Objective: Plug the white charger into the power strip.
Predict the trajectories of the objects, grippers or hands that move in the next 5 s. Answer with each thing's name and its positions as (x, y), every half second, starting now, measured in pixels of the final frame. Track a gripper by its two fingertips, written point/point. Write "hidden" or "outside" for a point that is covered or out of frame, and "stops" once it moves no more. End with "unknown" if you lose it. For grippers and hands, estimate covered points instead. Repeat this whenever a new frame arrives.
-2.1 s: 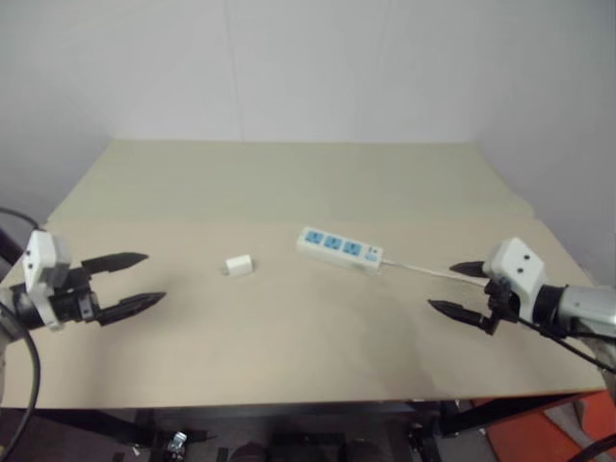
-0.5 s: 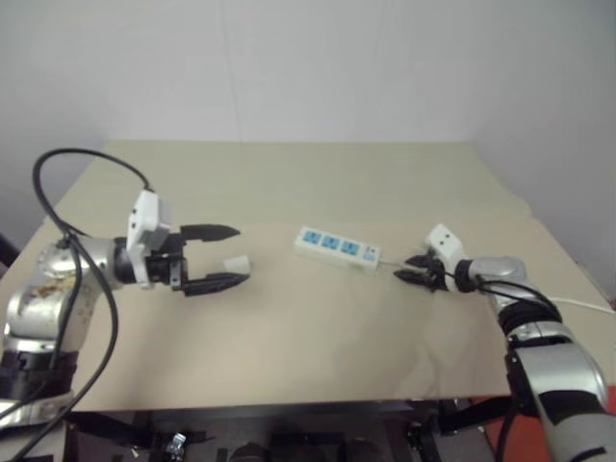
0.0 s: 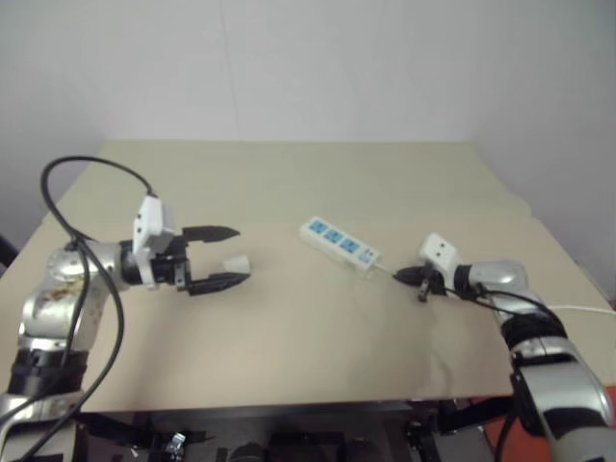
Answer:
white power strip with blue sockets: (340, 244) (335, 282) (338, 283) (334, 280) (331, 278) (331, 277) (327, 282) (309, 305) (295, 307) stops
left gripper: (240, 233)/(250, 274) (243, 229)/(252, 270) (244, 226)/(254, 268) (243, 226)/(253, 267) (242, 225)/(252, 266) (242, 225)/(252, 266) (243, 218)/(253, 260) (246, 201)/(254, 240) (238, 230)/(243, 260) (240, 248)/(244, 276) (242, 258)/(247, 280)
right gripper: (396, 272)/(392, 276) (398, 312)/(394, 318) (399, 290)/(382, 320) (386, 291)/(364, 315) (375, 288)/(351, 310) (371, 285)/(347, 307) (365, 285)/(344, 310) (350, 295)/(339, 330) (335, 295)/(326, 330) stops

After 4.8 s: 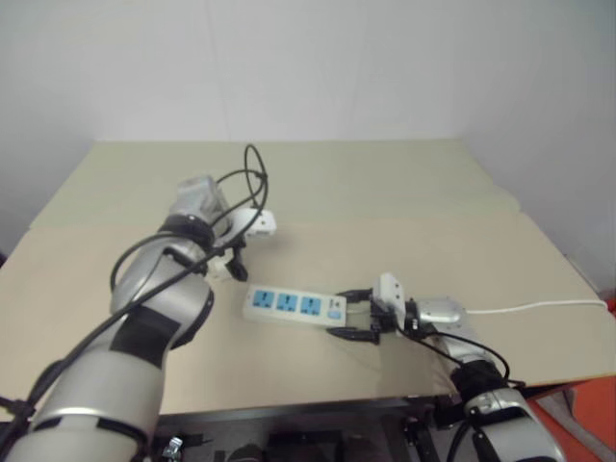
white charger: (227, 269) (228, 269) hidden hidden (278, 235) (298, 269) (310, 289) (312, 297) (308, 301) (304, 305) (302, 309)
left gripper: (241, 254)/(245, 281) (244, 265)/(248, 279) (246, 254)/(250, 267) (256, 225)/(259, 238) (292, 217)/(292, 228) (311, 250)/(311, 262) (323, 273)/(322, 286) (327, 283)/(326, 295) (323, 288)/(321, 300) (318, 293)/(317, 305) (315, 297)/(313, 310)

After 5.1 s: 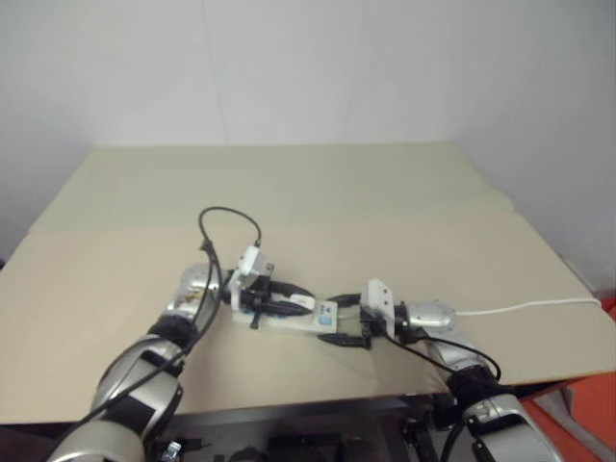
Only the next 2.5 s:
white power strip with blue sockets: (285, 315) (287, 316) (288, 316) (289, 315) (295, 313) (301, 313)
white charger: (301, 310) (302, 311) (303, 311) (304, 310) (310, 309) (317, 308)
left gripper: (315, 297)/(313, 311) (315, 297)/(314, 311) (300, 281)/(297, 319) (285, 256)/(282, 295) (206, 252)/(208, 294) (174, 269)/(176, 315)
right gripper: (326, 300)/(317, 337) (326, 301)/(318, 338) (327, 302)/(319, 339) (328, 301)/(319, 343) (400, 295)/(397, 340) (432, 307)/(430, 355)

